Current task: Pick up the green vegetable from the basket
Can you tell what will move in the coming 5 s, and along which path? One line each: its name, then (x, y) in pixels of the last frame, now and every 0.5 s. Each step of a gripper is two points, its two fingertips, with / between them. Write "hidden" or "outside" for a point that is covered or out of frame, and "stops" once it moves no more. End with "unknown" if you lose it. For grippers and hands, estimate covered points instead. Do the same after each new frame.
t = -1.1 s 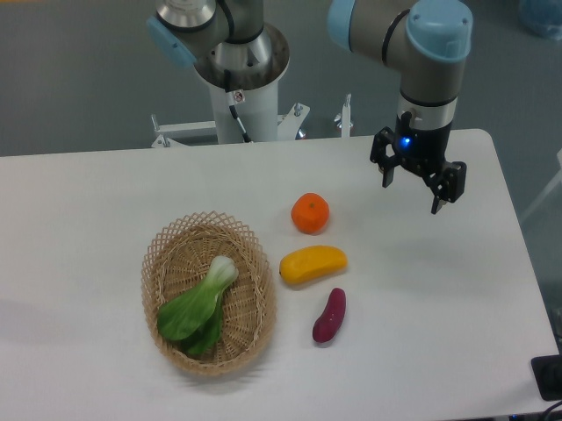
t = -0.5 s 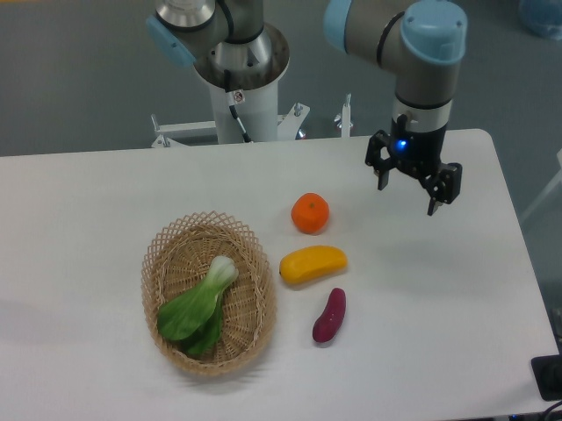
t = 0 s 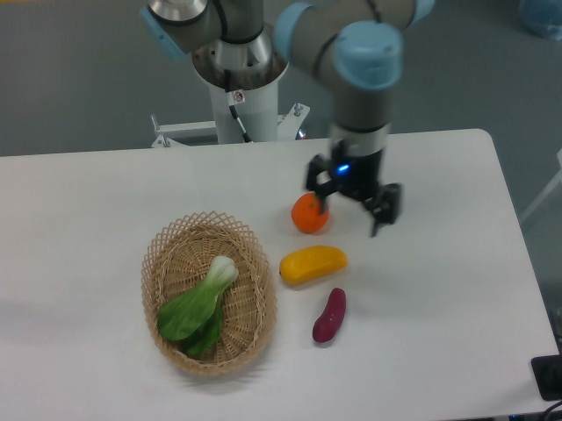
green bok choy: (198, 308) (198, 308) (198, 308) (198, 308) (198, 308) (198, 308) (199, 308) (213, 305) (245, 303) (302, 281) (347, 256)
gripper: (378, 231)/(330, 210) (254, 284)/(209, 263) (227, 299)/(185, 278) (229, 300)/(189, 279) (231, 300)/(191, 280) (228, 301)/(196, 284) (220, 299)/(203, 290) (236, 298)/(218, 290) (262, 298)/(243, 291) (321, 280)/(302, 272) (390, 240)/(371, 231)

